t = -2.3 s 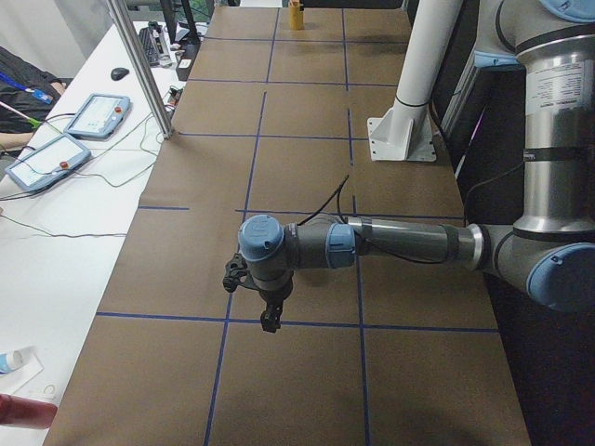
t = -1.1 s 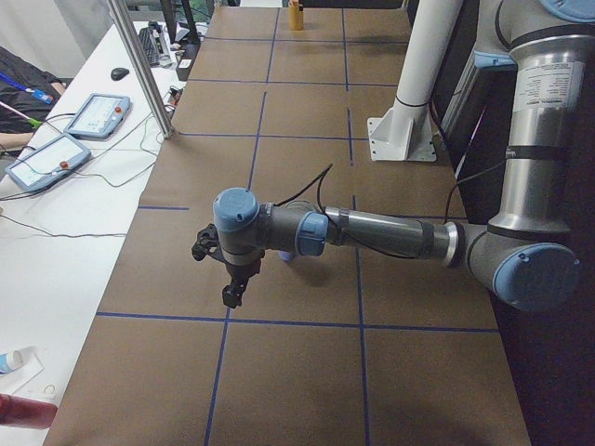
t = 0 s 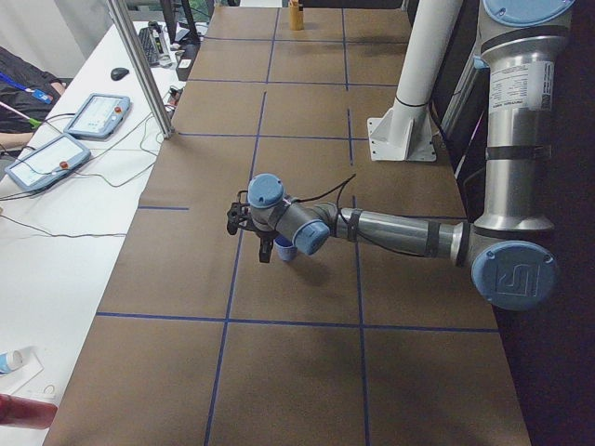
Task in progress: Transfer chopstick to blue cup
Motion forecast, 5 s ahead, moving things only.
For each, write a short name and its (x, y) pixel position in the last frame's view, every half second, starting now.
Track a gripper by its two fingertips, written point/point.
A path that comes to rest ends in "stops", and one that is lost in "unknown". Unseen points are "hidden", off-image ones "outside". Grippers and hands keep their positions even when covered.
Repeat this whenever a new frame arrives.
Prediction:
blue cup: (286, 246) (286, 246) (285, 239) (282, 217) (278, 195) (282, 161) (291, 149) (300, 136) (307, 127) stops
robot's left gripper: (267, 258)/(271, 232) (278, 261)/(281, 236) (283, 264)/(285, 244) (284, 256)/(284, 255) (279, 232)/(279, 231) (282, 168)/(282, 167) (299, 130)/(299, 129) (306, 131)/(306, 130) (307, 134)/(307, 132) (306, 134)/(305, 122) (296, 143)/(298, 126)

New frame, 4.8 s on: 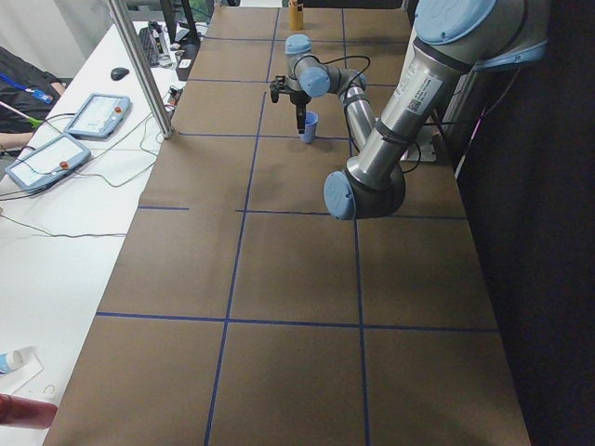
robot's left gripper: (301, 135)/(302, 119) (280, 173)/(286, 155) (250, 243)/(263, 219) (240, 308)/(254, 279) (242, 313)/(258, 283) (243, 311)/(258, 281) stops
robot's right gripper: (299, 12)/(298, 5) (299, 12)/(298, 5) (301, 9)/(300, 2) outside outside outside outside outside outside outside (263, 5)/(263, 4)

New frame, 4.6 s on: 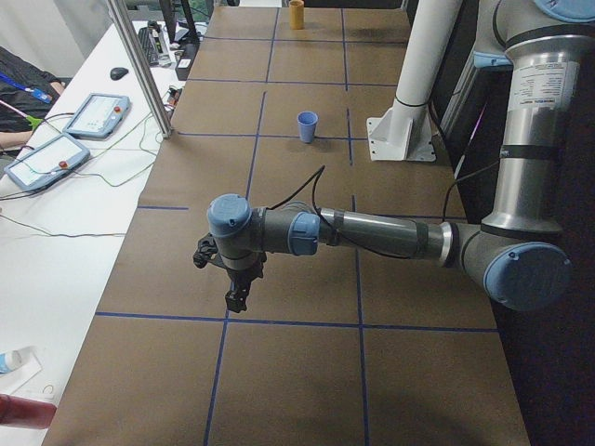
pink chopstick: hidden hidden (280, 53) (287, 71) (292, 85) (295, 96) (299, 107) (300, 113) stops
robot's right gripper: outside (263, 9)/(263, 9) (263, 44)/(263, 43) (270, 58)/(270, 57) (275, 75)/(276, 74) (281, 88)/(281, 87) (285, 97)/(285, 96) (286, 101)/(288, 97) (283, 97)/(287, 87) (271, 71)/(273, 59) (266, 41)/(264, 31)

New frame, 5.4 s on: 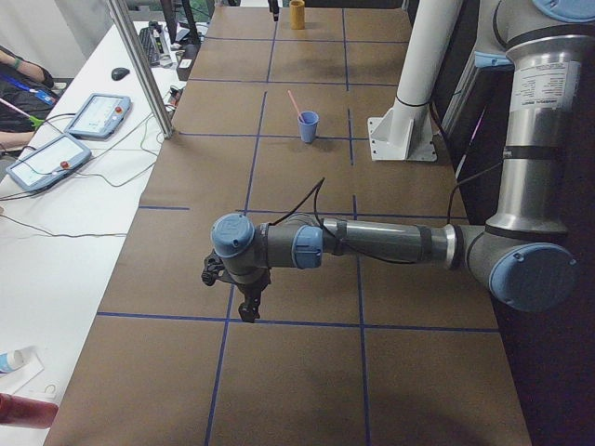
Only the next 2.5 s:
robot's right gripper: (276, 21)/(272, 13) (297, 10)/(293, 2) (303, 12)/(300, 4) stops

